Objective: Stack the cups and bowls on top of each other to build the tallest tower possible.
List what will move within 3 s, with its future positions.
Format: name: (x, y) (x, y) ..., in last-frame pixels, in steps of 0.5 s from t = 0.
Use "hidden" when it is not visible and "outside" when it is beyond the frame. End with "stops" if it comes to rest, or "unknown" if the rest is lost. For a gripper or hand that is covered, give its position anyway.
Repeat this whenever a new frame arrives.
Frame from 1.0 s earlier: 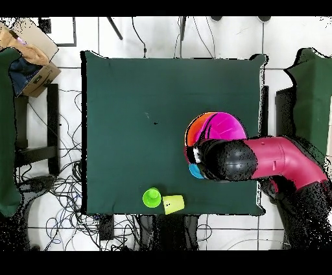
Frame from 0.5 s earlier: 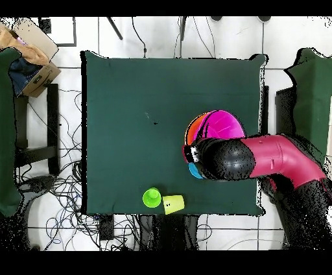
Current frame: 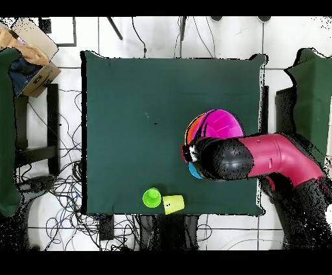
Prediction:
magenta bowl: (218, 133) (221, 134) (226, 133) (226, 133) (225, 133) stops

